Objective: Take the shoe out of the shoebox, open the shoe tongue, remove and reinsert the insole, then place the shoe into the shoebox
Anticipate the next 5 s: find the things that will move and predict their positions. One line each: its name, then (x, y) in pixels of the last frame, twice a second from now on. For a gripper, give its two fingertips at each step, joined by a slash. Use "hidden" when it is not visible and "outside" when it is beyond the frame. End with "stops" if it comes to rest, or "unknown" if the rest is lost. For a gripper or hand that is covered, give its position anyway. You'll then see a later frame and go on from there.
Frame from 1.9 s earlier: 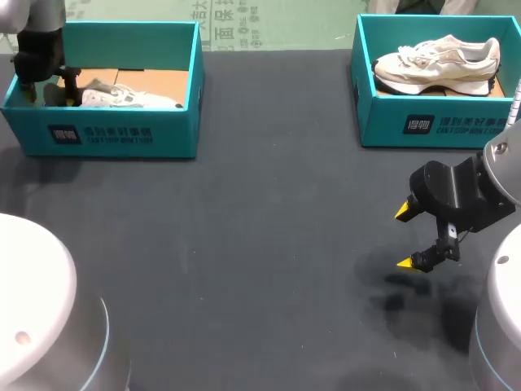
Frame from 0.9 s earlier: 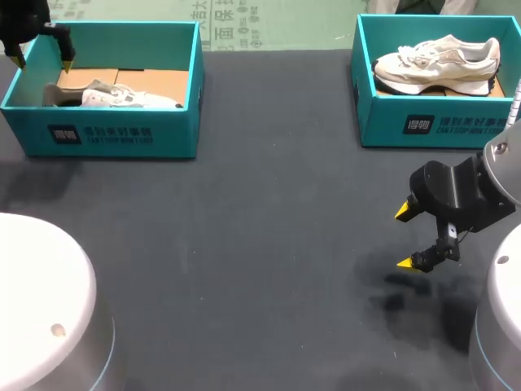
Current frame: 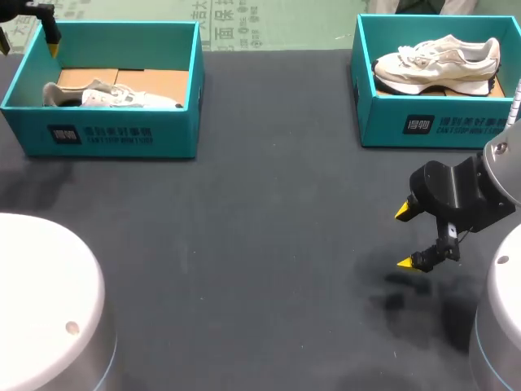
robot's right gripper: (403, 264)/(401, 219) (414, 183)/(427, 147) (408, 155)/(426, 123) (426, 86)/(453, 64) (427, 60)/(459, 40) (439, 22)/(474, 8) (450, 6)/outside (452, 8)/outside (471, 13)/(514, 11) (471, 26)/(512, 24) (476, 32)/(515, 32)

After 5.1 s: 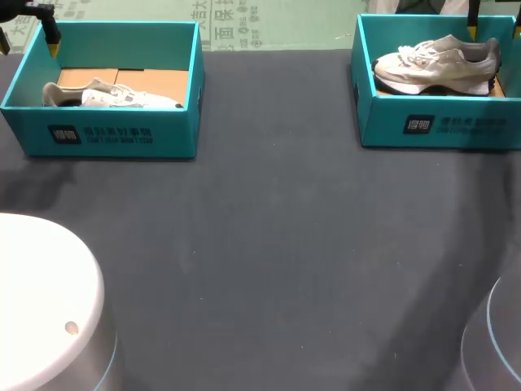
white sneaker: (437, 67) (437, 67) (437, 67) (437, 67) (437, 67) (437, 67) (431, 66) (434, 64) (437, 61) (438, 53) (436, 43)
robot's right gripper: (477, 34)/(514, 34) (481, 45)/(510, 45) (480, 50)/(512, 51) (479, 56)/(508, 57) (480, 63)/(507, 64) (478, 68)/(503, 69) (482, 70)/(492, 70) (486, 68)/(495, 69) (491, 65)/(501, 65) (494, 56)/(503, 56) (491, 47)/(500, 46)

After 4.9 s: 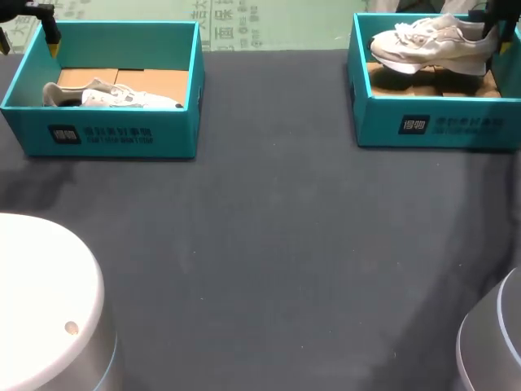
white sneaker: (435, 46) (440, 34) (448, 14) (448, 1) (430, 8) (396, 38) (371, 72) (349, 109) (307, 161) (286, 185) (268, 218)
robot's right gripper: (491, 48)/(500, 48) (500, 34)/(511, 33) (514, 9)/outside outside outside (470, 42)/(483, 42) (446, 81)/(459, 81) (442, 99)/(455, 99) (385, 170)/(398, 171) (374, 179)/(386, 179) (347, 211)/(359, 210)

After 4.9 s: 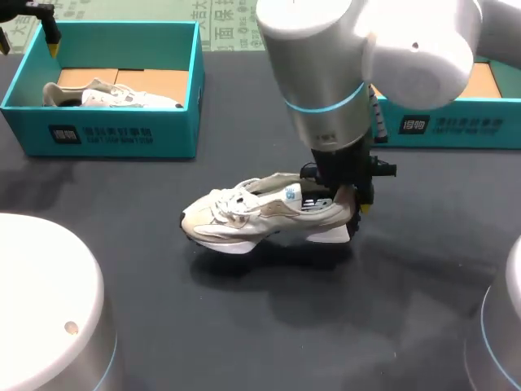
white sneaker: (269, 214) (260, 232) (252, 247) (249, 251) (252, 254) stops
robot's right gripper: (352, 207)/(363, 207) (337, 225)/(348, 225) (328, 240)/(339, 240) (326, 244)/(336, 244) (326, 250)/(337, 250) (314, 242)/(336, 242) (301, 216)/(349, 219) (302, 206)/(351, 191) (309, 211)/(346, 184) (337, 221)/(357, 188) (354, 225)/(358, 188)

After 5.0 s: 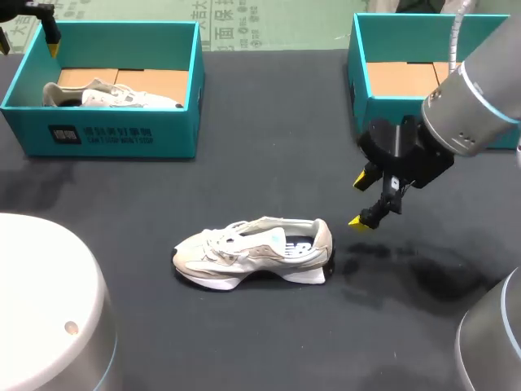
robot's right gripper: (354, 225)/(358, 188) (365, 230)/(359, 189) (362, 230)/(355, 189) (374, 257)/(366, 215) (365, 270)/(361, 227) (350, 271)/(350, 232) (337, 274)/(341, 235) (324, 270)/(327, 232) (312, 271)/(315, 233) (301, 272)/(303, 235) (297, 272)/(299, 236)

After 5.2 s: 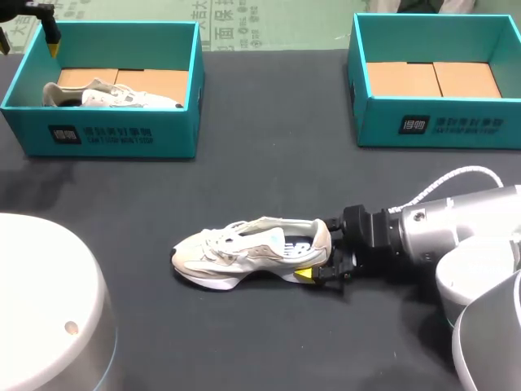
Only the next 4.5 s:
robot's left gripper: (52, 51)/(8, 49) (52, 51)/(8, 49) (52, 51)/(8, 49) (82, 68)/(36, 76) (89, 73)/(47, 91) (126, 115)/(101, 142) (146, 141)/(146, 170) (161, 151)/(188, 178) (191, 193)/(236, 207) (204, 205)/(254, 208)

